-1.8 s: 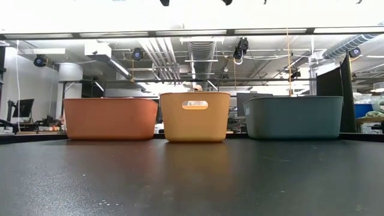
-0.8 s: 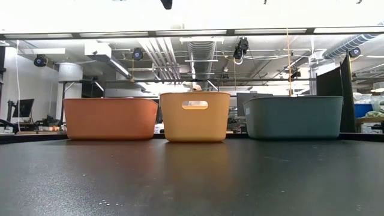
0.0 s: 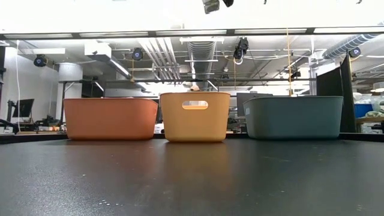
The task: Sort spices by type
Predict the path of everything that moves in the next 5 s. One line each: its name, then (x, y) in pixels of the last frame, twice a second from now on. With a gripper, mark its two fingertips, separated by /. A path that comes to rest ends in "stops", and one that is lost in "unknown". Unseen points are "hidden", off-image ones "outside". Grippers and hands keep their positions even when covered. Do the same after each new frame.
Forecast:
clear spice jar: (211, 2) (211, 3) (210, 4) (209, 4) (184, 24) (159, 44) (138, 69) (130, 92) hidden hidden hidden
robot's left gripper: outside outside outside outside outside (181, 23)/(184, 17) (137, 63)/(146, 61) (126, 92)/(137, 91) (126, 105)/(136, 105) (127, 110)/(138, 110) (128, 113)/(138, 113)
robot's right gripper: outside outside/(202, 0) outside/(201, 6) outside/(201, 3) outside/(201, 4) (209, 2)/(213, 18) (206, 15)/(212, 28) (205, 16)/(210, 29) stops

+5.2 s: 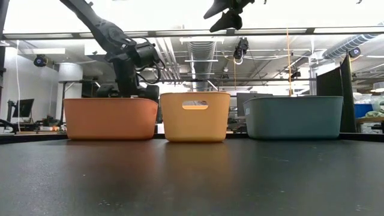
robot's left gripper: (128, 113)/(139, 113) (127, 113)/(139, 113) (128, 110)/(141, 111) (125, 106)/(138, 108) (133, 92)/(146, 94) (133, 94)/(137, 93) (123, 100)/(123, 100) (120, 107)/(120, 107) (125, 107)/(125, 107) (119, 97)/(119, 97) (144, 8)/(144, 8)
robot's right gripper: (205, 19)/(210, 32) (205, 20)/(210, 32) (205, 20)/(210, 32) (205, 20)/(210, 32) (205, 19)/(210, 32) (205, 19)/(210, 31) (205, 18)/(210, 31) (205, 18)/(210, 31) (205, 18)/(210, 31) (205, 18)/(210, 31) outside

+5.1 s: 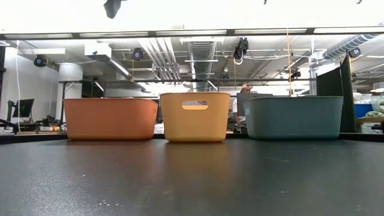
robot's left gripper: outside outside outside outside (89, 12)/(89, 12) (95, 41)/(95, 41) (96, 45)/(96, 45) (98, 58)/(98, 58) (97, 54)/(97, 54) stops
robot's right gripper: outside outside (266, 6)/(250, 15) outside outside/(299, 13) (316, 27)/(295, 39) (317, 30)/(295, 47) stops

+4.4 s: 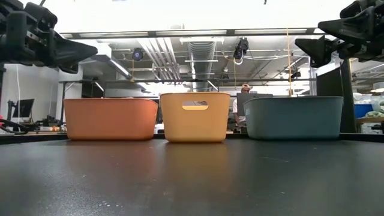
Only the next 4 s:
robot's right gripper: (316, 32)/(295, 49) (316, 32)/(294, 49) (319, 30)/(296, 46) (358, 8)/(315, 27) (354, 25)/(315, 38) (356, 22)/(314, 43) stops

